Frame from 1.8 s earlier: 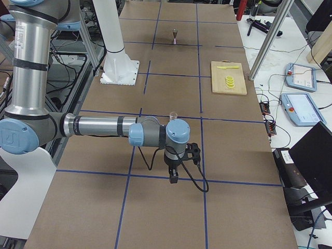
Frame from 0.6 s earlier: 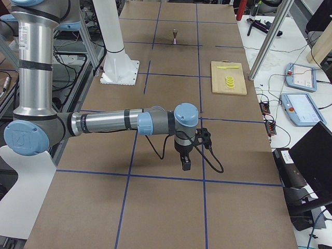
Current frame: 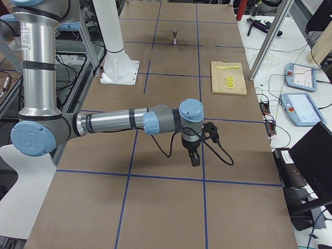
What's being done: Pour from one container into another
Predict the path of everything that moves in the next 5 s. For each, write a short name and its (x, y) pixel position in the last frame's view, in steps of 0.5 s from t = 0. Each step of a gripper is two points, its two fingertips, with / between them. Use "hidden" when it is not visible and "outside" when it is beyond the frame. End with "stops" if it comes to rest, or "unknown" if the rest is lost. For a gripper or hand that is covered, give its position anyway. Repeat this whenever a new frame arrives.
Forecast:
robot's left gripper: outside outside outside (198, 1)/(193, 5) (191, 7)/(186, 10) (187, 14)/(182, 17) (182, 22)/(178, 26) (177, 26)/(173, 31) (176, 29)/(173, 33) (175, 32)/(172, 37) (175, 35)/(172, 39)

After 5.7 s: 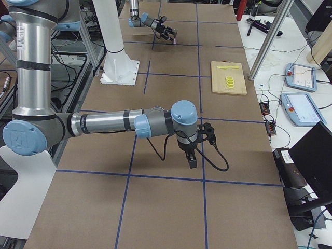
robot's left gripper: (175, 37)/(172, 41) (175, 38)/(172, 42) (175, 37)/(172, 41) (175, 37)/(173, 41) (175, 38)/(173, 41) (175, 38)/(173, 41) (175, 38)/(174, 41) (175, 39)/(174, 40) (175, 39)/(174, 40) (175, 37)/(175, 39) (176, 33)/(175, 35)

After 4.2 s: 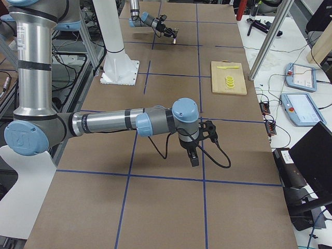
steel jigger: (175, 36) (175, 34) (176, 32) (179, 30) (183, 36) (187, 41) (186, 52) stops
robot's left gripper: (175, 38)/(174, 39) (176, 37)/(175, 38) (177, 33)/(175, 34) (180, 31)/(178, 32) (184, 36)/(181, 37) (188, 46)/(185, 47) (187, 55)/(185, 55) stops
robot's right gripper: (189, 146)/(194, 164) (189, 146)/(195, 163) (189, 146)/(195, 164) (189, 146)/(195, 164) (190, 146)/(195, 163) (190, 145)/(195, 163) (192, 135)/(196, 152) (192, 115)/(193, 131) (189, 107)/(188, 122) (185, 105)/(183, 118) (179, 102)/(177, 114)

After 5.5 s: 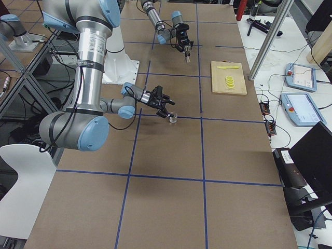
small clear glass cup: (173, 117) (173, 117) (173, 117) (173, 117) (173, 117) (173, 117) (173, 117) (174, 113) (174, 109) (177, 101) (183, 87)
robot's right gripper: (175, 105)/(174, 116) (175, 107)/(174, 118) (176, 109)/(175, 120) (176, 112)/(175, 122) (176, 116)/(175, 125) (177, 117)/(176, 125) (177, 117)/(176, 125) (177, 118)/(176, 124) (177, 113)/(177, 118) (178, 104)/(179, 109) (184, 90)/(186, 94)

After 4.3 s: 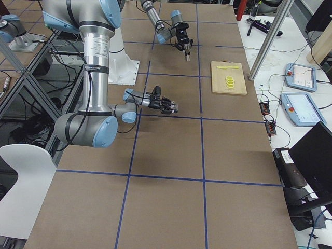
small clear glass cup: (175, 106) (181, 92) (186, 78) (189, 69) (189, 64) (189, 59) (188, 57) (187, 55) (186, 54) stops
robot's left gripper: (188, 56)/(185, 56) (188, 56)/(185, 56) (188, 56)/(185, 56) (187, 57)/(184, 57) (186, 58)/(183, 59) (185, 59)/(183, 59) (186, 59)/(183, 59) (186, 59)/(183, 60) (186, 60)/(183, 61) stops
robot's right gripper: (177, 108)/(178, 112) (181, 95)/(183, 99) (188, 82)/(190, 86) (191, 66)/(193, 68) (190, 62)/(193, 64) (190, 61)/(193, 63) (189, 61)/(192, 62) (187, 58)/(189, 59) stops

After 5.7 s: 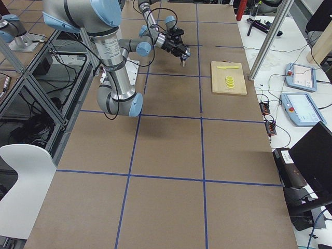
robot's right gripper: (188, 57)/(190, 55) (187, 56)/(190, 53) (187, 56)/(190, 53) (187, 56)/(190, 52) (187, 56)/(190, 52) (187, 56)/(190, 52) (187, 56)/(190, 52) (188, 56)/(190, 52) (188, 55)/(191, 51) (188, 51)/(190, 48) (187, 53)/(190, 51)

